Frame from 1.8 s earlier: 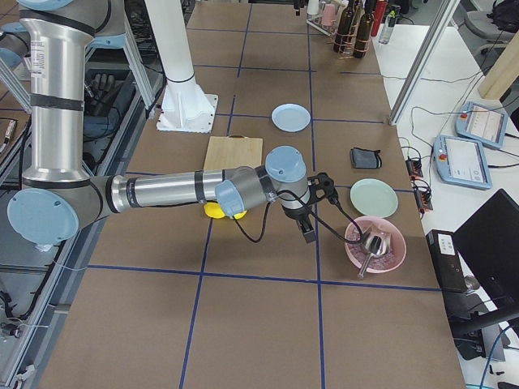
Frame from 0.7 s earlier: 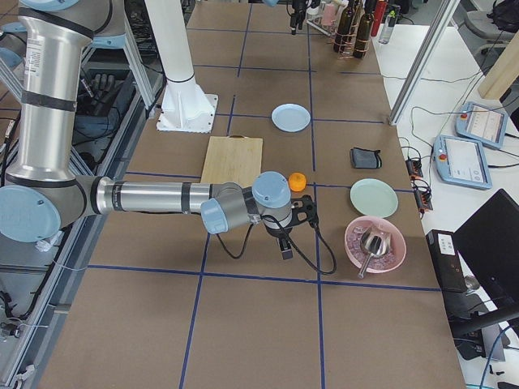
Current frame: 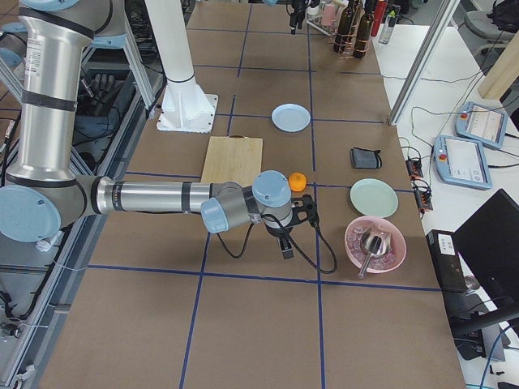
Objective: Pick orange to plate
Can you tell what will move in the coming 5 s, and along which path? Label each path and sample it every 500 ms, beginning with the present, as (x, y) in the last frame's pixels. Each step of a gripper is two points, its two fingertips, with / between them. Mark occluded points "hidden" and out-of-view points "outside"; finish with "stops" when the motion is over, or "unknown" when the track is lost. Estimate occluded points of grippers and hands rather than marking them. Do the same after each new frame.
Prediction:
orange: (297, 182) (297, 182) (297, 182) hidden (297, 182) (297, 182) (297, 182) (297, 182) (298, 177) (302, 164) (306, 122)
robot's left gripper: (297, 31)/(291, 36) (295, 23)/(290, 29) (294, 10)/(291, 16) outside/(283, 5) outside stops
robot's right gripper: (280, 227)/(287, 252) (278, 230)/(284, 256) (283, 224)/(288, 250) (293, 201)/(296, 225) (296, 179)/(301, 200) (295, 172)/(299, 190) (297, 169)/(300, 187) (294, 172)/(297, 189) (293, 171)/(296, 186) (302, 144)/(305, 156) (303, 110)/(303, 120)

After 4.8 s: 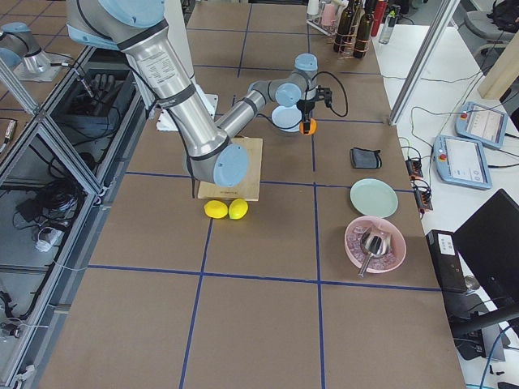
orange: (307, 126) (304, 116) (300, 107) (298, 111) (297, 114) hidden hidden hidden (297, 114) stops
robot's right gripper: (304, 122)/(305, 133) (300, 104)/(300, 113) (296, 107)/(295, 116) (295, 109)/(294, 118) (300, 94)/(299, 107) (319, 100)/(321, 116) (336, 142)/(346, 161) (317, 213)/(329, 238) (282, 257)/(288, 286) (266, 270)/(270, 300) (266, 270)/(270, 300)

